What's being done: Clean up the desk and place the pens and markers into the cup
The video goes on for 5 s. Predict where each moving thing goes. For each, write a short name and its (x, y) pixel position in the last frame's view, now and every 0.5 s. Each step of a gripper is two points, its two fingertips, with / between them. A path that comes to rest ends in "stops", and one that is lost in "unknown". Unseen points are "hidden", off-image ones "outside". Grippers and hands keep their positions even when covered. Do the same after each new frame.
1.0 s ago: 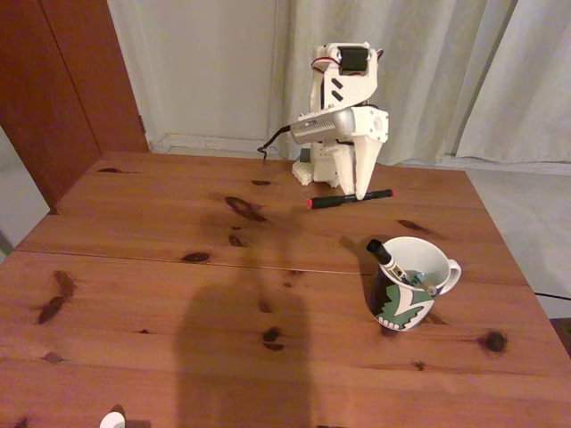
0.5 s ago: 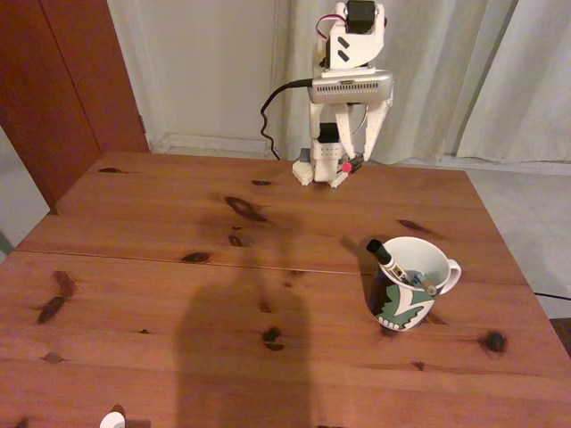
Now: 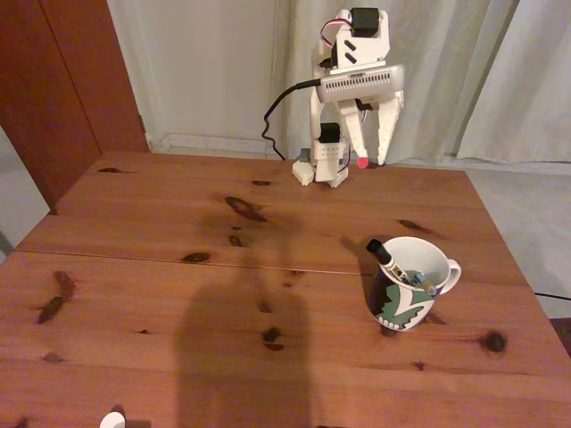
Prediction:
black marker with red ends: (368, 163) (376, 161) (382, 176) (408, 191) (429, 210) (430, 242) (418, 272) (415, 281) stops
gripper: (379, 171)/(375, 172) (387, 170)/(383, 170) (390, 184)/(386, 184) (402, 182)/(397, 183) (428, 221)/(424, 222) (430, 252)/(426, 253) (428, 260)/(423, 261) (426, 262)/(412, 264) (379, 216)/(378, 216) (342, 210)/(342, 210) (329, 214)/(328, 214)

